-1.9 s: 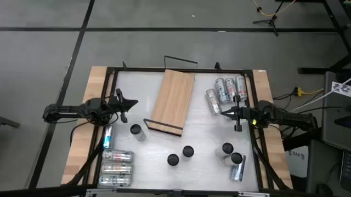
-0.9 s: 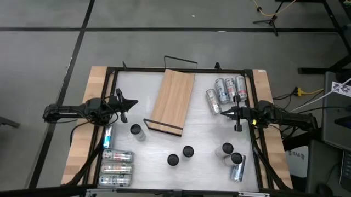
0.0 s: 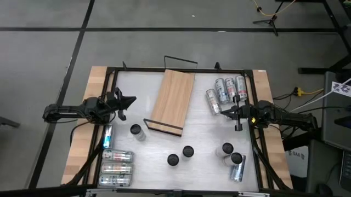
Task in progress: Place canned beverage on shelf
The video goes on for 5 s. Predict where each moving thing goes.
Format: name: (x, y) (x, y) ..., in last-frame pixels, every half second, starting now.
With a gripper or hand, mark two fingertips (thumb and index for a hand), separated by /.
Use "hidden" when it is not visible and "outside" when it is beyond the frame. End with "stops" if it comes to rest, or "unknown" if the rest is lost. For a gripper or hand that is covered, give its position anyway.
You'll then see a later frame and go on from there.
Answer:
robot's left gripper: (137, 98)/(137, 98) (135, 93)/(137, 99) (133, 91)/(134, 97) (136, 86)/(137, 93) (139, 93)/(144, 98) (132, 114)/(140, 119) (133, 122)/(141, 128) (132, 123)/(139, 129) (131, 123)/(139, 130) (133, 127)/(140, 133) (132, 123)/(140, 129)

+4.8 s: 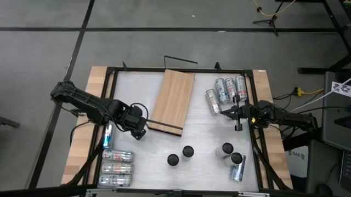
clear bottle with black cap: (138, 132) (138, 132) (138, 132) (138, 132) (138, 132) (137, 132) (137, 131) (134, 115) (143, 102) (151, 111) (154, 113)
robot's left gripper: (132, 125)/(139, 132) (133, 124)/(141, 130) (135, 123)/(142, 130) (134, 125)/(141, 132) (134, 126)/(141, 133) (135, 127)/(141, 133) (132, 124)/(138, 130) (130, 107)/(135, 114) (141, 94)/(146, 102) (150, 106)/(153, 113) (153, 108)/(157, 115)

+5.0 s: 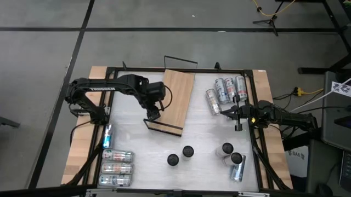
robot's left gripper: (153, 108)/(157, 115) (154, 109)/(156, 117) (153, 108)/(157, 118) (155, 107)/(159, 118) (160, 100)/(165, 110) (166, 93)/(170, 104) (167, 90)/(171, 101) stops
robot's right gripper: (220, 113)/(220, 113) (220, 113)/(220, 113) (221, 113)/(221, 113) (220, 113)/(220, 113) (222, 111)/(222, 111) (231, 106)/(230, 98) (231, 104)/(228, 94) (217, 115)/(215, 108) (208, 140)/(207, 132) (215, 149)/(216, 140) (216, 150)/(216, 141)

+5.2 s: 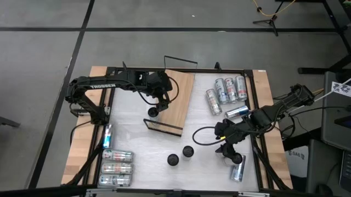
clear bottle with black cap: (224, 150) (224, 150) (224, 150) (224, 150) hidden hidden hidden hidden hidden hidden (206, 100)
robot's left gripper: (168, 90)/(171, 102) (168, 90)/(171, 102) (168, 90)/(171, 102) (168, 90)/(171, 102) (168, 90)/(171, 102) (168, 90)/(171, 102) (168, 90)/(171, 102) (168, 90)/(171, 102) (168, 90)/(171, 102) (167, 88)/(170, 100) (165, 80)/(168, 91)
robot's right gripper: (216, 151)/(216, 139) (216, 152)/(217, 138) (221, 151)/(224, 137) (223, 153)/(226, 139) (224, 154)/(227, 140) (226, 157)/(228, 142) (225, 155)/(227, 140) (225, 153)/(226, 142) (224, 151)/(225, 141) (216, 136)/(216, 127) (209, 108)/(210, 99)

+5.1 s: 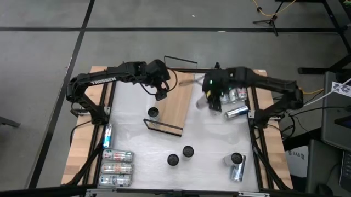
clear bottle with black cap: (206, 100) (195, 80) (191, 76) stops
human hand: outside outside (210, 196)/(212, 191) (209, 196)/(212, 190) (208, 196)/(210, 189) (206, 195)/(208, 187) (203, 194)/(206, 187) outside outside outside outside
robot's left gripper: (164, 78)/(168, 90) (166, 69)/(170, 80) stops
robot's right gripper: (207, 101)/(208, 92) (198, 82)/(199, 74) (192, 78)/(193, 70) (192, 80)/(193, 71) (190, 79)/(192, 70) (189, 78)/(190, 69) (186, 76)/(187, 67) (186, 74)/(188, 65) (197, 81)/(197, 72) (197, 90)/(198, 82) (191, 92)/(192, 84)

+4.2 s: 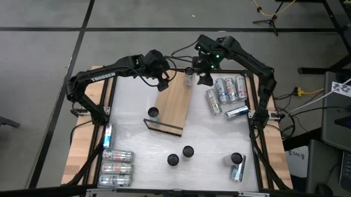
robot's right gripper: (199, 85)/(198, 76) (194, 90)/(196, 82) (189, 91)/(191, 83) (190, 82)/(193, 75) (190, 91)/(192, 83) (193, 100)/(195, 92) (208, 107)/(212, 99) (213, 105)/(220, 100) (213, 102)/(221, 98) (211, 106)/(219, 103) (210, 108)/(218, 105)

